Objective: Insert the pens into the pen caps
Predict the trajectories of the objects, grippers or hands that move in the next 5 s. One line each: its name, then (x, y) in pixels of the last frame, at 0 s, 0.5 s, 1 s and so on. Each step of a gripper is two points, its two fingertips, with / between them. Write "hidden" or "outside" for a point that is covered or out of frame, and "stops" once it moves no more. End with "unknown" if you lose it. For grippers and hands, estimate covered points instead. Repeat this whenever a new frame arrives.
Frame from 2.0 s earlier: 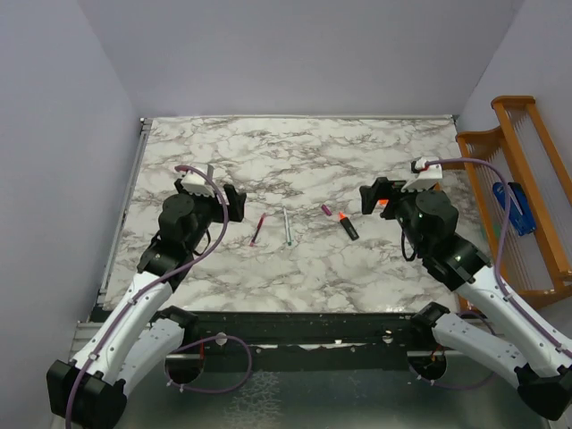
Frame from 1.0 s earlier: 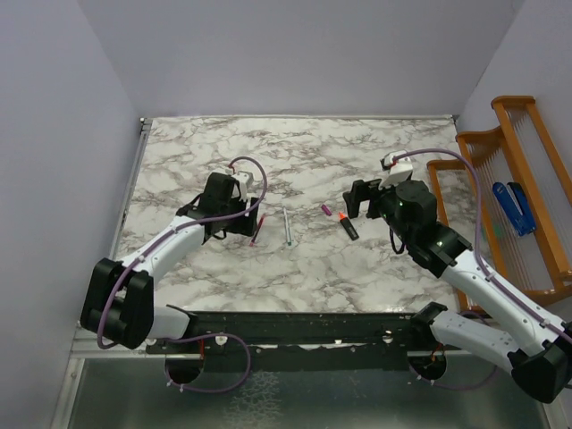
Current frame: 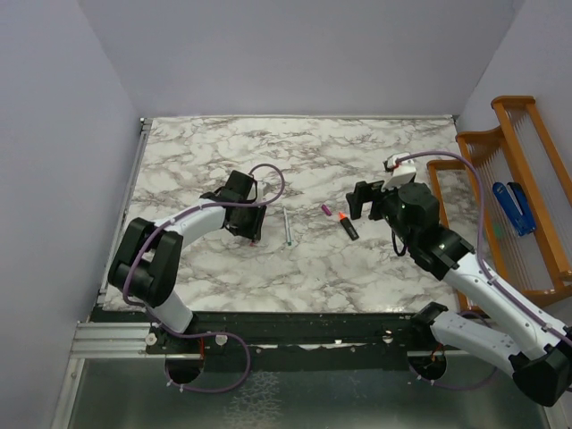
red pen: (257, 230) (256, 230) (260, 227) (280, 214) (289, 208) (290, 209) (290, 211) (286, 211) (284, 211) (274, 214) (275, 216)
robot's left gripper: (252, 235)/(260, 238) (254, 237)/(254, 237) (260, 233)/(260, 233) (282, 216)/(282, 216) (287, 220)/(287, 220) (288, 221)/(288, 221) (287, 222)/(289, 224) (286, 222)/(293, 229) (289, 224)/(289, 224) (277, 227)/(277, 227) (277, 233)/(277, 233)
robot's right gripper: (349, 193)/(382, 186) (355, 191)/(388, 184) (348, 201)/(379, 195) (306, 209)/(321, 203) (297, 199)/(308, 193) (285, 204)/(295, 199) (285, 202)/(286, 201) (281, 203)/(282, 203) (274, 208)/(286, 200) (319, 159)/(343, 154) (325, 217)/(342, 206)

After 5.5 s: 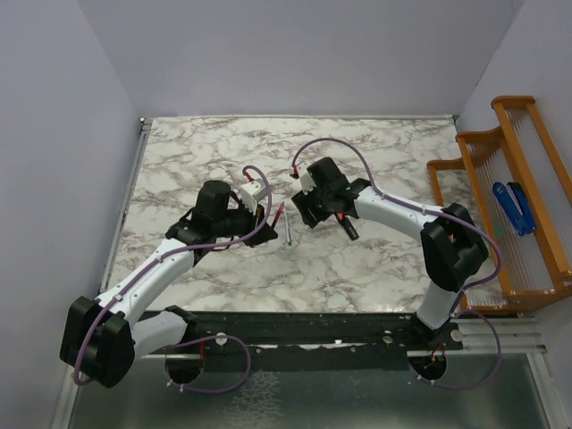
clear pen cap: (299, 223) (299, 223) (299, 223) (299, 223) (299, 223) (296, 208) (292, 190) (289, 177) (286, 179) stops
robot's left gripper: (278, 235)/(278, 235) (278, 234)/(278, 234) (277, 233)/(277, 233) (277, 233)/(277, 233) (277, 233)/(277, 233) (277, 231)/(277, 231) (285, 231)/(285, 231) (290, 229)/(290, 229) stops
robot's right gripper: (306, 220)/(319, 209) (301, 225)/(310, 216) (293, 219)/(301, 211) (294, 223)/(301, 217) (297, 221)/(299, 219) (291, 187)/(294, 185) (294, 187)/(297, 186) (289, 176)/(292, 176) (287, 176)/(289, 175) stops

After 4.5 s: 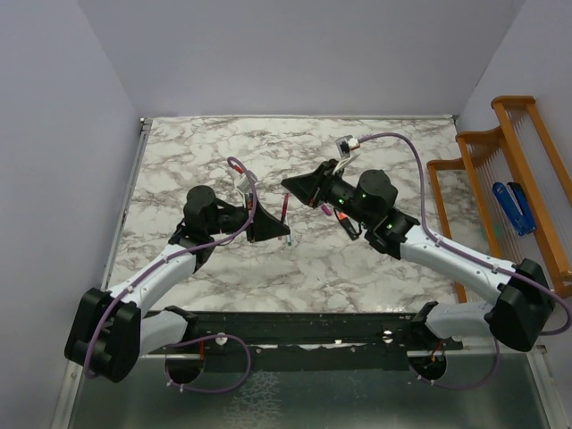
red pen: (283, 216) (282, 214) (279, 209) (271, 184) (259, 179) (235, 176) stops
robot's left gripper: (290, 229)/(290, 229) (288, 227)/(288, 227) (285, 222)/(285, 222) (282, 197)/(282, 197) (263, 186)/(263, 186) (244, 187)/(244, 187) stops
robot's right gripper: (284, 180)/(287, 179) (285, 180)/(287, 179) (285, 181)/(287, 180) (278, 197)/(278, 197) (283, 195)/(291, 192) (276, 189)/(287, 185) (296, 197)/(306, 193) (293, 205)/(302, 202) (292, 202)/(300, 199) (302, 203)/(304, 202) (324, 218)/(324, 215)

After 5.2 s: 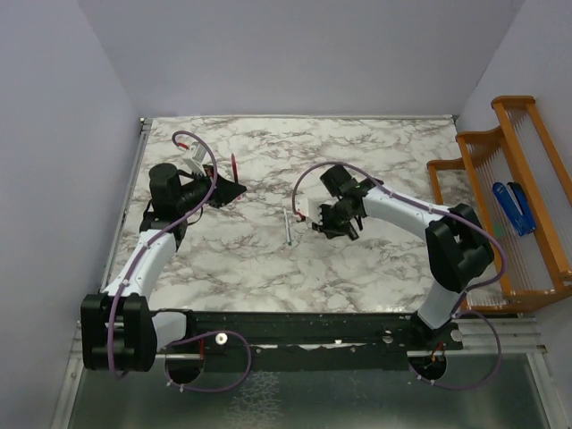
red pen: (236, 176) (236, 176) (236, 176) (239, 179) (238, 179) (237, 177) (242, 179) (248, 183) stops
robot's left gripper: (245, 186)/(245, 186) (246, 186)/(246, 186) (246, 187)/(246, 187) (248, 189)/(248, 189) (248, 189)/(248, 189) (247, 187)/(247, 187) (255, 193)/(255, 193) (257, 195)/(257, 195) stops
robot's right gripper: (328, 236)/(327, 234) (333, 254)/(333, 251) (328, 251)/(328, 248) (322, 239)/(319, 223) (298, 168)/(324, 149) (312, 208)/(319, 221) (324, 228)/(328, 246) (322, 228)/(324, 244) (321, 220)/(323, 234) stops

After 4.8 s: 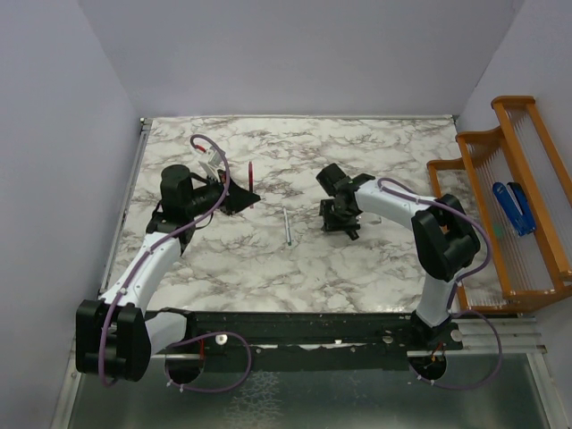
red pen: (251, 184) (252, 186) (252, 186) (252, 186) (252, 186) (252, 188) (270, 198) (278, 202) (283, 205) stops
clear pen cap: hidden hidden hidden hidden hidden hidden (312, 162) (300, 165) (290, 168) stops
robot's left gripper: (260, 196)/(260, 196) (261, 198)/(261, 198) (261, 199)/(261, 199) (261, 198)/(261, 198) (260, 197)/(260, 197) (259, 200)/(259, 200) (278, 210)/(278, 210) (291, 216)/(291, 216) stops
robot's right gripper: (323, 215)/(324, 229) (324, 218)/(325, 231) (323, 217)/(324, 229) (324, 226)/(324, 232) (331, 237)/(331, 238) (330, 208)/(330, 209) (315, 162)/(315, 162) (299, 163)/(299, 163) (289, 168)/(290, 168) stops

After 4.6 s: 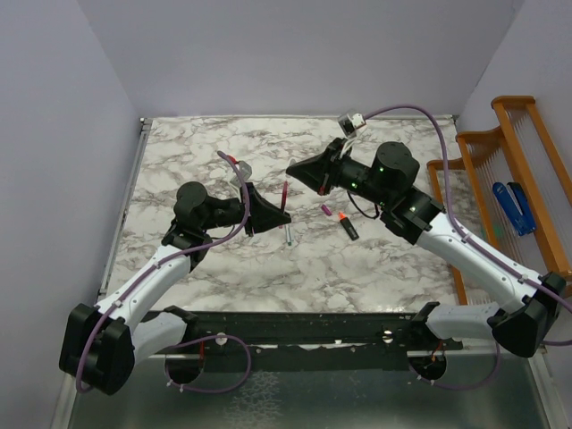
red pen: (283, 205) (283, 204) (283, 204) (284, 206) (284, 205) (281, 202) (280, 200) (279, 198) (278, 190) stops
clear pen cap: (290, 167) (289, 170) (288, 173) (289, 176) (290, 177) (287, 178) (285, 178) (284, 175) (282, 168) stops
robot's left gripper: (291, 218)/(291, 218) (291, 218)/(291, 218) (291, 217)/(291, 217) (292, 217)/(292, 217) (292, 216)/(292, 216) (288, 214)/(288, 214) (286, 211)/(286, 211) (287, 209)/(287, 209) (287, 201)/(287, 201) stops
robot's right gripper: (289, 167)/(290, 167) (288, 169)/(288, 168) (287, 172)/(288, 171) (288, 177)/(289, 177) (289, 178)/(290, 178) (284, 179)/(285, 178) (283, 179)/(284, 178) (282, 183)/(285, 178) (279, 199)/(288, 188) (281, 191)/(293, 167) (266, 181)/(279, 158)

